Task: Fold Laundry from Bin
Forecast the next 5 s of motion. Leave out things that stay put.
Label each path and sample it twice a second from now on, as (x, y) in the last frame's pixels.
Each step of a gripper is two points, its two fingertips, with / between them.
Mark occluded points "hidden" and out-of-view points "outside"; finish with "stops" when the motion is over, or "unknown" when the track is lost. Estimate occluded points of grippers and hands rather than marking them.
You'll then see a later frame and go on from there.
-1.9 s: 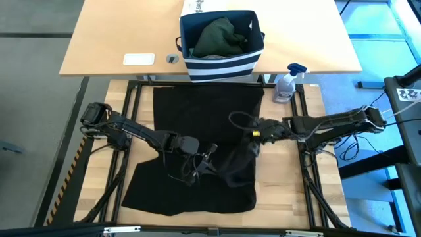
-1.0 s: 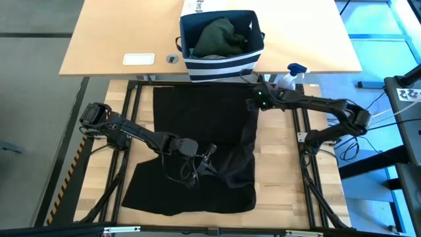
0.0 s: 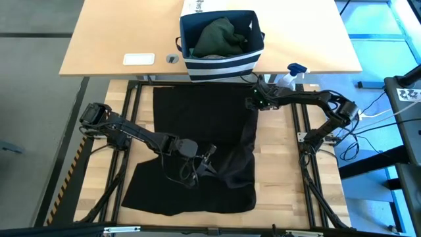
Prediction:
black t-shirt: (197, 152) (196, 152) (194, 152) (191, 153) (188, 153) (184, 153) (179, 153) stops
robot's left gripper: (217, 177)/(217, 177) (215, 183)/(215, 183) (208, 185)/(208, 185) (196, 194)/(196, 194) (176, 188)/(176, 188) (156, 187)/(156, 187) (129, 190)/(129, 190) (120, 194)/(120, 197) (118, 194)/(120, 204) (138, 184)/(140, 195) (159, 171)/(161, 182)
robot's right gripper: (251, 107)/(258, 107) (255, 106)/(255, 106) (251, 97)/(251, 97) (236, 90)/(236, 90) (230, 88)/(230, 88) (217, 90)/(217, 90) (202, 92)/(202, 92) (200, 97)/(200, 97) (199, 98)/(199, 98) (198, 101)/(200, 97) (208, 105)/(213, 94)

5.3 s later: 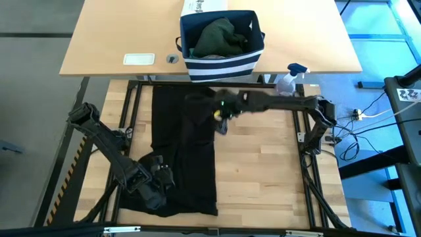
robot's left gripper: (170, 176)/(171, 186) (174, 173)/(176, 182) (176, 176)/(177, 183) (178, 183)/(178, 189) (167, 208)/(166, 214) (170, 202)/(169, 208) (180, 189)/(179, 194) (187, 196)/(187, 201) (194, 211)/(192, 216) (193, 206)/(191, 211) (194, 191)/(193, 196)
robot's right gripper: (211, 126)/(213, 116) (210, 157)/(211, 146) (206, 166)/(206, 155) (203, 169)/(204, 159) (204, 159)/(207, 149) (205, 153)/(208, 143) (206, 169)/(207, 159) (206, 166)/(207, 156) (205, 148)/(209, 139) (207, 156)/(210, 146) (217, 192)/(216, 180)

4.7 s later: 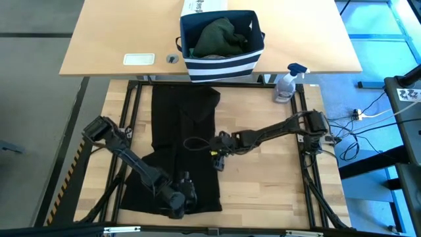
robot's left gripper: (192, 196)/(191, 201) (195, 189)/(194, 194) (192, 176)/(192, 181) (197, 166)/(197, 171) (199, 168)/(199, 172) (201, 163)/(201, 168) (202, 160)/(203, 164) (203, 154)/(203, 158) (203, 151)/(204, 155) (202, 152)/(203, 154) (203, 155)/(203, 158)
robot's right gripper: (210, 161)/(213, 151) (214, 205)/(212, 193) (210, 205)/(208, 193) (208, 211)/(205, 199) (207, 213)/(204, 201) (207, 212)/(205, 200) (207, 204)/(206, 195) (211, 187)/(211, 185) (217, 186)/(217, 185) (222, 204)/(223, 201) (225, 204)/(226, 193)

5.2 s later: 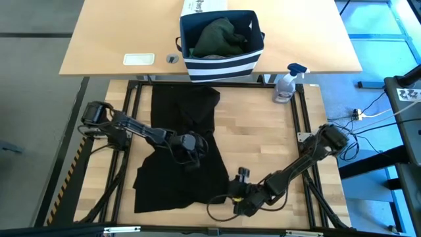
robot's left gripper: (204, 154)/(204, 157) (195, 167)/(195, 171) (192, 170)/(192, 173) (199, 163)/(200, 166) (202, 157)/(203, 160) stops
robot's right gripper: (226, 194)/(228, 183) (226, 183)/(228, 173) (236, 193)/(235, 183) (233, 192)/(231, 183) (234, 195)/(231, 185) (231, 192)/(228, 182) (231, 194)/(228, 185) (233, 190)/(232, 187) (233, 191)/(233, 189) (233, 188)/(231, 184) (232, 189)/(229, 183)

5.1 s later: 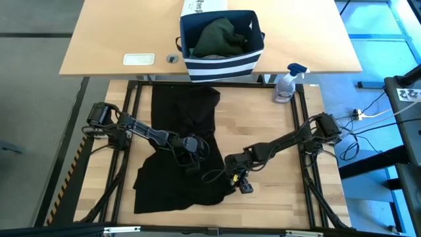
robot's right gripper: (232, 189)/(230, 183) (232, 191)/(229, 185) (232, 193)/(229, 187) (234, 196)/(231, 190) (236, 199)/(233, 193) (233, 193)/(232, 192) (229, 181)/(229, 181) (228, 181)/(228, 181) (229, 176)/(229, 176) (240, 166)/(241, 165) (243, 185)/(247, 179)

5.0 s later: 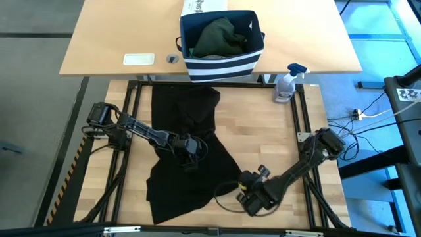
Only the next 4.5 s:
robot's left gripper: (199, 155)/(199, 158) (198, 157)/(199, 160) (181, 189)/(181, 192) (152, 196)/(152, 200) (145, 200)/(145, 206) (148, 195)/(147, 204) (147, 193)/(146, 200) (148, 200)/(148, 200) (151, 211)/(151, 211) (154, 216)/(154, 216)
robot's right gripper: (243, 185)/(247, 179) (235, 180)/(241, 172) (219, 181)/(223, 172) (216, 180)/(219, 170) (216, 179)/(219, 169) (216, 179)/(219, 169) (216, 179)/(220, 169) (216, 179)/(220, 169) (216, 179)/(220, 169) (216, 186)/(217, 175)

